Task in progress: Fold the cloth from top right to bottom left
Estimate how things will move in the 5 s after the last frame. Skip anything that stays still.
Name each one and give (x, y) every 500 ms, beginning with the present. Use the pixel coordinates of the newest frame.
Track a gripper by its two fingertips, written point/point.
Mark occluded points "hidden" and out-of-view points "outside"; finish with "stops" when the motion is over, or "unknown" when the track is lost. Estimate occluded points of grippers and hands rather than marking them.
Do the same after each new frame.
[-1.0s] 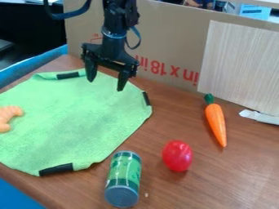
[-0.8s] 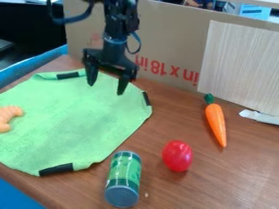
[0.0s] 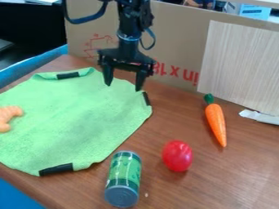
green cloth: (66, 119) (66, 119) (66, 119) (66, 119) (66, 119) (65, 117) (60, 119) (50, 119) (40, 117) (33, 113) (30, 110)
black robot gripper: (108, 85)/(138, 91) (117, 97)/(146, 102) (125, 101)/(153, 103) (134, 104)/(153, 105) (142, 105)/(148, 105) (136, 92)/(142, 92) (115, 88)/(121, 87) (71, 84)/(77, 83) (33, 81)/(39, 80) (13, 85)/(18, 83) (1, 92)/(7, 90)

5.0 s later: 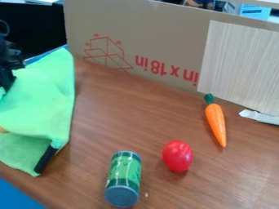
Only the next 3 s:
green cloth: (30, 110) (26, 110) (23, 111) (20, 116) stops
black robot gripper: (1, 92)/(7, 90) (0, 94)/(0, 92) outside outside outside outside (0, 79)/(9, 72)

